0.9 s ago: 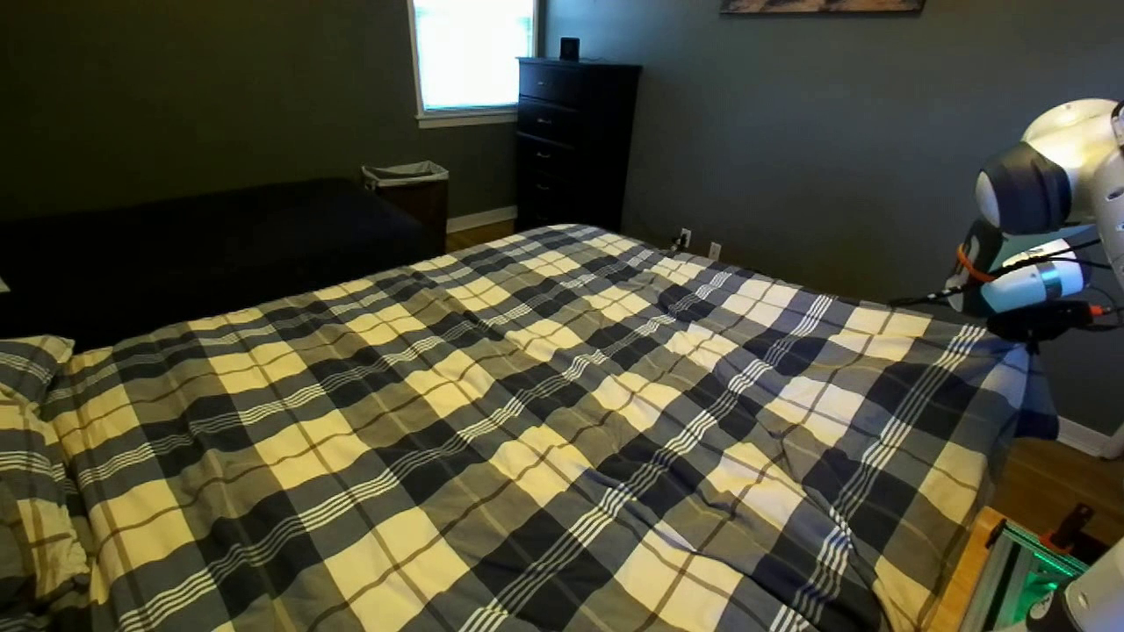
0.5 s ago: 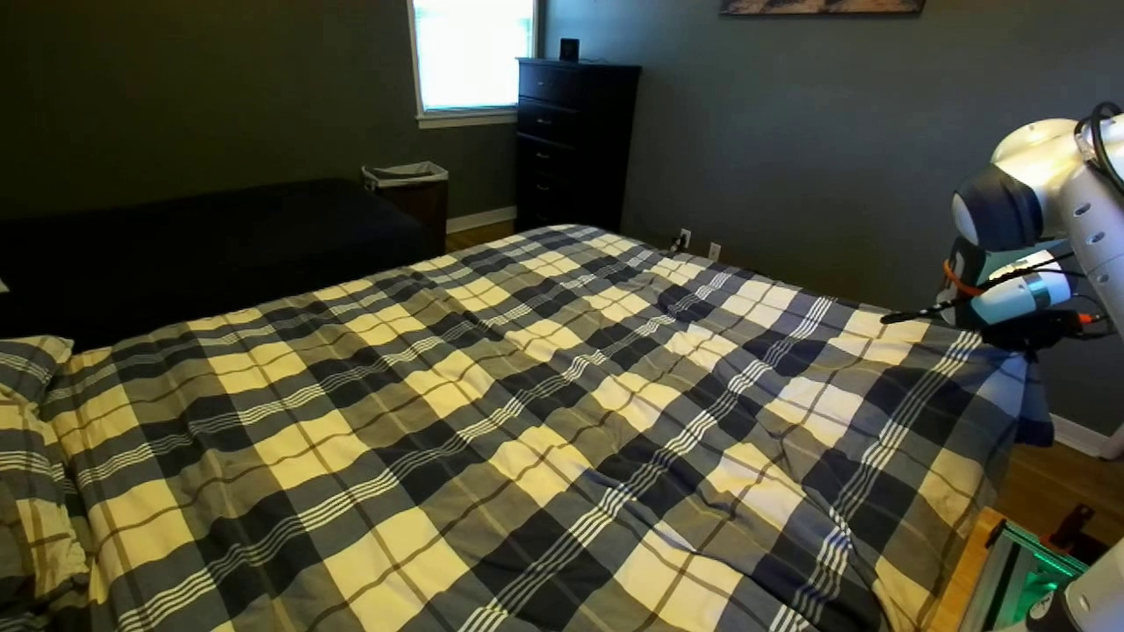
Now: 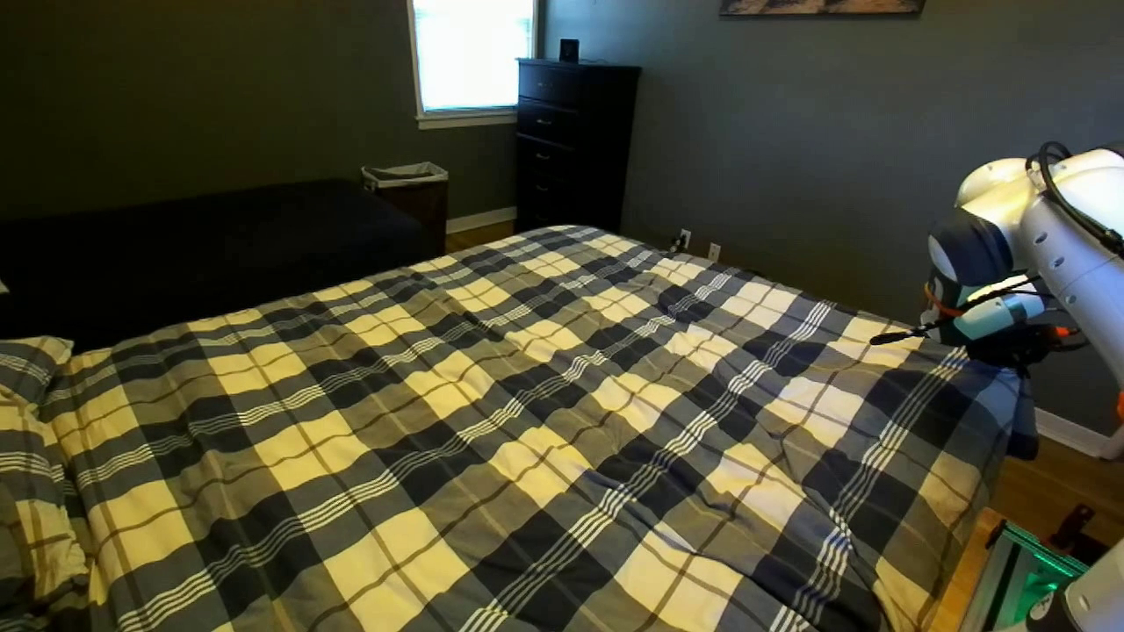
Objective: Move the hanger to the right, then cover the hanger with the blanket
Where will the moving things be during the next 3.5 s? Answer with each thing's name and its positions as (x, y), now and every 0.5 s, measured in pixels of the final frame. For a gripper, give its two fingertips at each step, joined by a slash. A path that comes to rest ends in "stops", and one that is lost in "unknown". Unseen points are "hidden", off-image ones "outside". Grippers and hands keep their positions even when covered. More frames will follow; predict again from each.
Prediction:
gripper: (1030, 374)/(1028, 374) (1047, 350)/(1016, 353) (1030, 322)/(977, 326) (982, 319)/(932, 318) (956, 320)/(909, 317) (935, 315)/(889, 312) (910, 305)/(865, 303) (888, 298)/(844, 297)

